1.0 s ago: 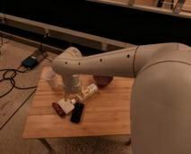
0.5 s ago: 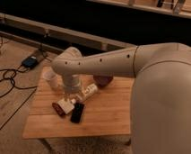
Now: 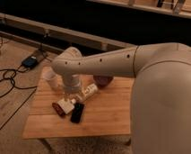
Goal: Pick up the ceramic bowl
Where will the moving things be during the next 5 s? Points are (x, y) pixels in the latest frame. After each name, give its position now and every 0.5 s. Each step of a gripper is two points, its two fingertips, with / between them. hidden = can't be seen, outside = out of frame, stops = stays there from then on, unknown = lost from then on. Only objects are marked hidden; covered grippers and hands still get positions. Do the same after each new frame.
dark purple ceramic bowl: (103, 78) (103, 78) (103, 78) (103, 78) (103, 78) (103, 78) (103, 78) (103, 78) (103, 78) (102, 79) (98, 79)
robot's right gripper: (66, 101)/(85, 99) (67, 101)/(85, 99) (66, 101)/(85, 99) (73, 95)/(91, 93) (86, 85)/(102, 83) (96, 78)/(110, 78) (100, 78)/(114, 78) (102, 78)/(116, 78) (103, 79)/(116, 80) (106, 82)/(112, 82) (106, 81)/(107, 81)

